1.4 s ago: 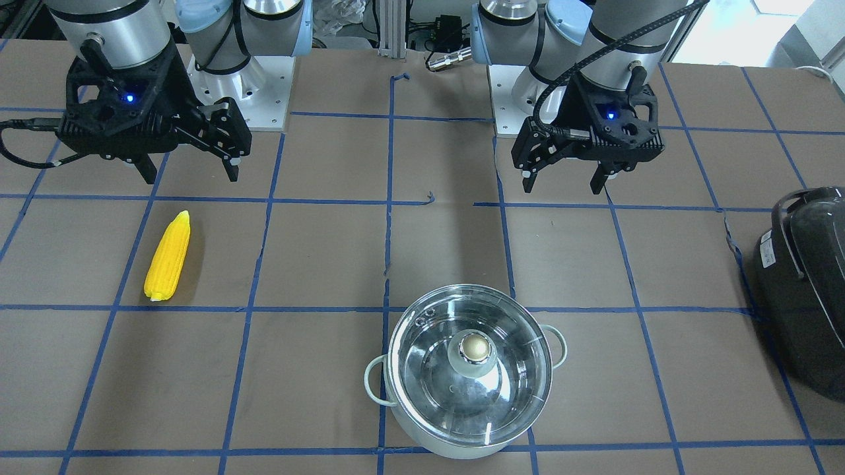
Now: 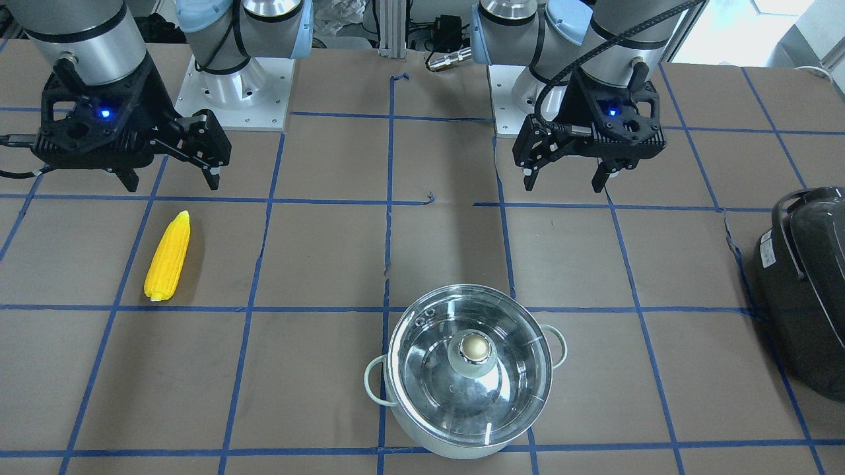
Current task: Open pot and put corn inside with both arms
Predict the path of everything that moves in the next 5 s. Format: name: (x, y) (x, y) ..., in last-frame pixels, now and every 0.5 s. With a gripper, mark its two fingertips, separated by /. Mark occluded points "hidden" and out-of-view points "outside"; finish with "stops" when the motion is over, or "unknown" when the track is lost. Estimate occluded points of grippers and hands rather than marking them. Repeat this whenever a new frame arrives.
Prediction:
glass pot lid with knob: (469, 363) (469, 363) (469, 363) (469, 363) (469, 363) (469, 363) (469, 363) (489, 356) (515, 347) (542, 338) (584, 332)
robot's left gripper: (591, 189)/(529, 188) (591, 189)/(529, 188) (592, 192)/(530, 191) (589, 231)/(527, 229) (568, 301)/(506, 305) (520, 342)/(457, 347) (507, 346)/(446, 350) (496, 350)/(454, 352) (493, 349)/(460, 351) (558, 324)/(523, 325) (654, 310)/(621, 309)
robot's right gripper: (214, 187)/(139, 188) (212, 185)/(137, 185) (208, 188)/(133, 187) (205, 197)/(131, 196) (168, 236)/(96, 232) (140, 265)/(75, 260) (150, 273)/(92, 268) (173, 269)/(124, 265) (186, 276)/(140, 272) (185, 276)/(148, 274) (173, 279)/(152, 278)

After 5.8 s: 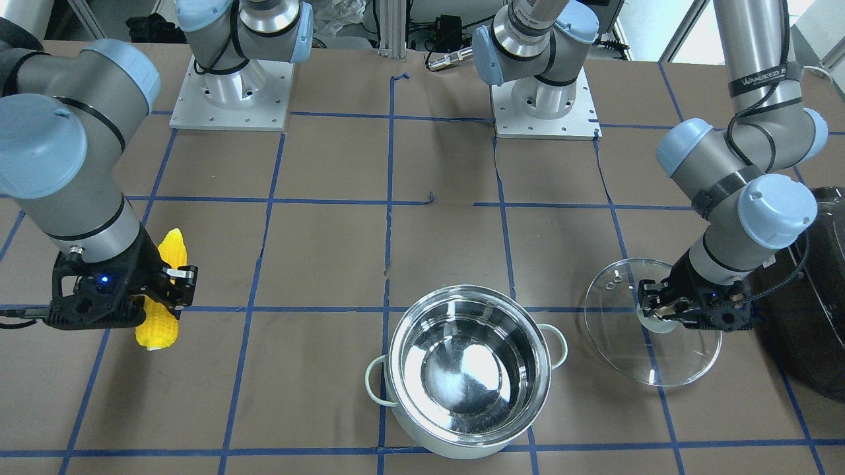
yellow corn cob: (164, 290) (267, 321) (370, 353) (438, 367) (463, 360) (467, 367) (465, 375) stops
robot's left gripper: (673, 313)/(647, 313) (663, 312)/(637, 312) (688, 303)/(639, 302) (707, 263)/(649, 256) (644, 196)/(577, 192) (610, 164)/(545, 164) (609, 174)/(544, 174) (619, 182)/(552, 183) stops
robot's right gripper: (177, 312)/(153, 313) (275, 356)/(249, 356) (381, 380)/(356, 378) (460, 380)/(435, 378) (484, 368)/(460, 367) (500, 361)/(449, 360) (498, 349)/(438, 350) (404, 311)/(336, 314) (264, 223)/(188, 227) (249, 179)/(174, 182) (244, 188)/(166, 192)

